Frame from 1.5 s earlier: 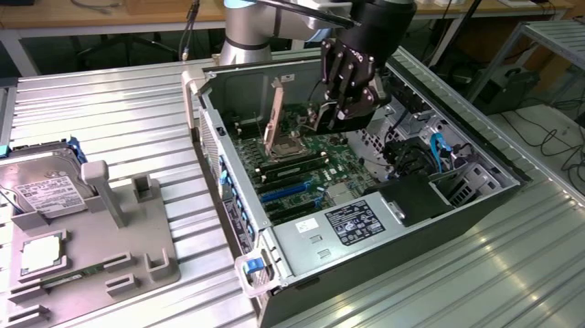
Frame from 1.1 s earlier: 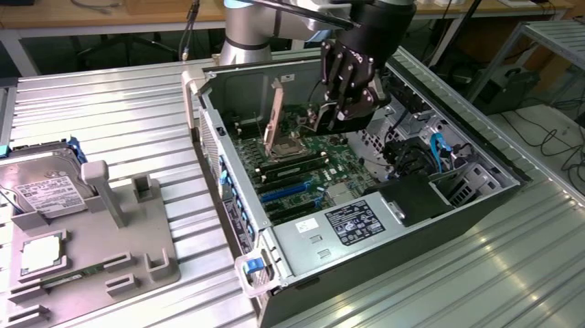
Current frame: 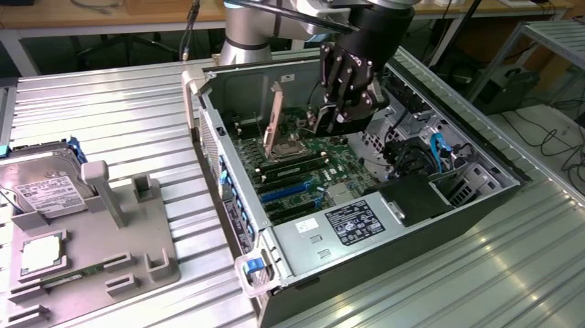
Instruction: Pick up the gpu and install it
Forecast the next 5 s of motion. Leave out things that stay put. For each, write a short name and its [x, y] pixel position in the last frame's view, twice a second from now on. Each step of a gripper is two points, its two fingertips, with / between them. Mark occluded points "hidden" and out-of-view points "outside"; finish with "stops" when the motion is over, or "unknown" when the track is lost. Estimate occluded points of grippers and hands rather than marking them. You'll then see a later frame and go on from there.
graphics card with metal bracket: [314, 119] [314, 121] [314, 122] [313, 123] [313, 125] [312, 126] [312, 127] stops

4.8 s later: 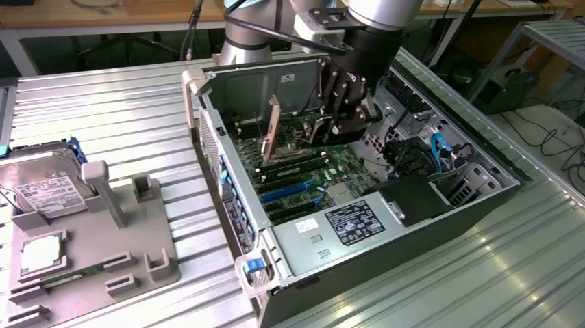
graphics card with metal bracket: [310, 130] [310, 131] [309, 132] [309, 132] [306, 134] [301, 137] [295, 141] [295, 144] [292, 149] [288, 154] [286, 158]
gripper: [325, 131]/[331, 140] [325, 132]/[330, 140] [324, 132]/[329, 141] [324, 133]/[329, 142] [322, 133]/[327, 141] [316, 137]/[321, 145] [310, 141]/[315, 149] [310, 143]/[315, 151] [308, 147]/[313, 155] [301, 152]/[306, 160] [301, 156]/[306, 164]

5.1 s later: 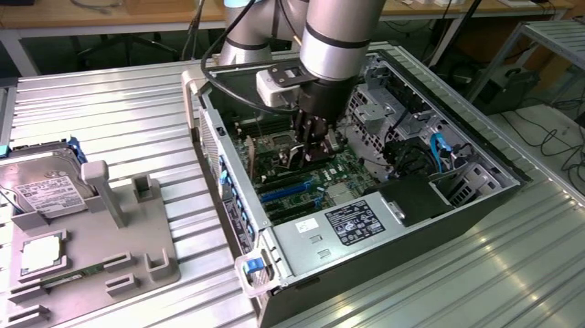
graphics card with metal bracket: [286, 159] [285, 160] [285, 162] [284, 164] [284, 166] [284, 167] [283, 169] [283, 171] stops
gripper: [302, 156]/[306, 164] [301, 159]/[306, 167] [300, 161]/[304, 169] [300, 162]/[304, 170] [299, 165]/[303, 172] [298, 167]/[302, 174] [300, 167]/[304, 175] [299, 168]/[303, 176] stops

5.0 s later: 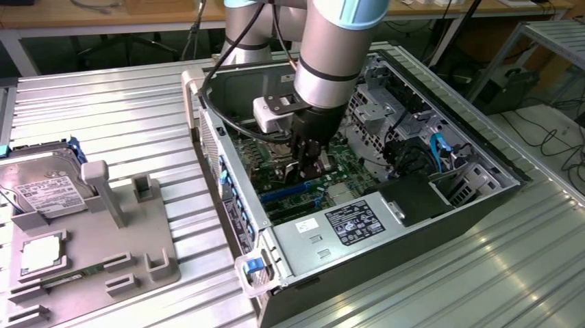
gripper: [297, 171]/[301, 179] [296, 173]/[300, 181] [294, 174]/[298, 182] [293, 175]/[297, 183] [292, 176]/[296, 184] [292, 177]/[296, 185] stops

